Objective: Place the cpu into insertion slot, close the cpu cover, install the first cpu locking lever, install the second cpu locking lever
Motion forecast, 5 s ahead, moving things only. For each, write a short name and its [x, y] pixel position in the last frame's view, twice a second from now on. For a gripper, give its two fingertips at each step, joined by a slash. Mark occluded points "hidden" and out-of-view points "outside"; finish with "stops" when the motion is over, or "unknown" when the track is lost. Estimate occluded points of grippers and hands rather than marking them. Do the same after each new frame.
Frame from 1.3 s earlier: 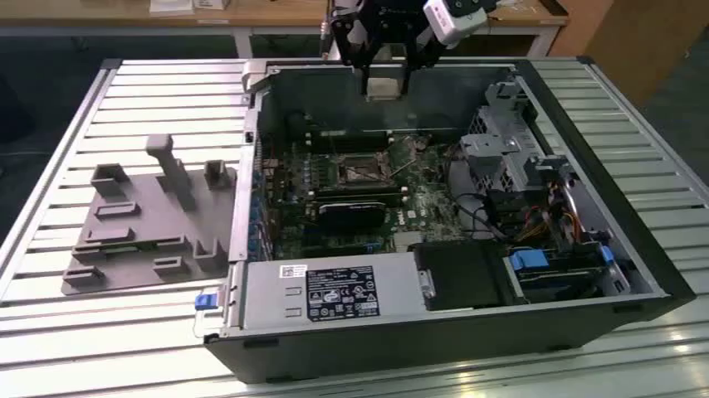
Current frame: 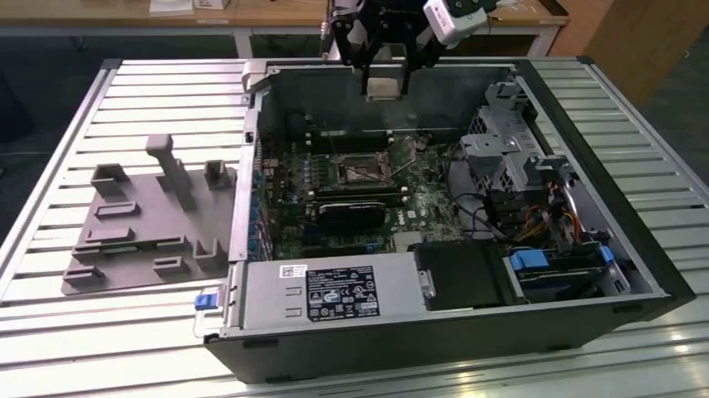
silver square cpu: [383, 88] [383, 93] [383, 98] [382, 103] [381, 108] [379, 113] [378, 118] [377, 123] [376, 126] stops
gripper: [399, 98]/[366, 98] [398, 101]/[366, 101] [398, 106]/[366, 106] [397, 111]/[365, 111] [395, 116]/[364, 116] [394, 121]/[363, 121] [393, 125]/[362, 126] [391, 129]/[362, 129] [390, 131]/[360, 132] stops

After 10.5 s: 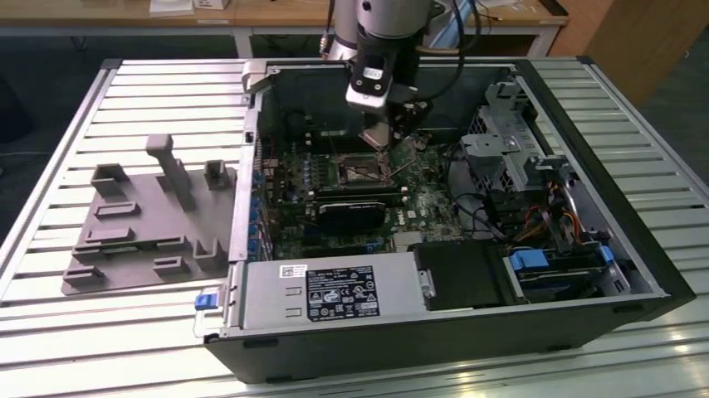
silver square cpu: [378, 136] [378, 137] [378, 138] [378, 139] [378, 141] [377, 143] [377, 145] [377, 147] [375, 150] [373, 153] [372, 156]
gripper: [392, 150]/[372, 134] [392, 151]/[374, 134] [391, 153]/[375, 135] [391, 154]/[377, 135] [390, 156]/[379, 136] [389, 159]/[380, 138] [387, 162]/[380, 142] [384, 165]/[378, 144] [382, 167]/[376, 146] [380, 170]/[375, 149] [378, 171]/[373, 151]

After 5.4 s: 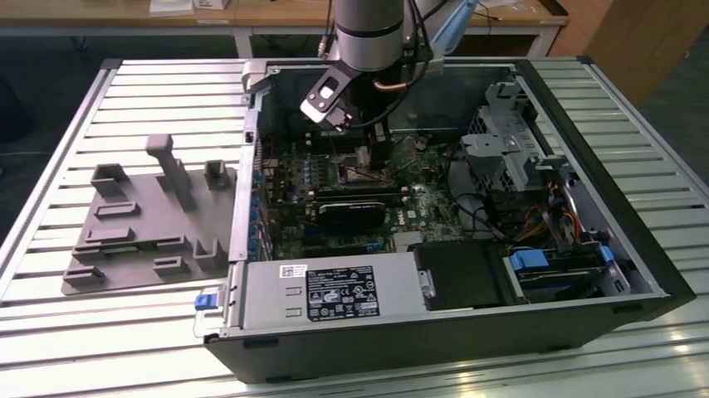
silver square cpu: [371, 157] [369, 159] [368, 161] [366, 162] [365, 163] [364, 164] [364, 165] stops
gripper: [376, 172]/[372, 152] [374, 173]/[369, 154] [371, 175]/[367, 156] [370, 177]/[366, 157] [369, 177]/[365, 157] [368, 178]/[364, 158] [367, 180]/[363, 160] stops

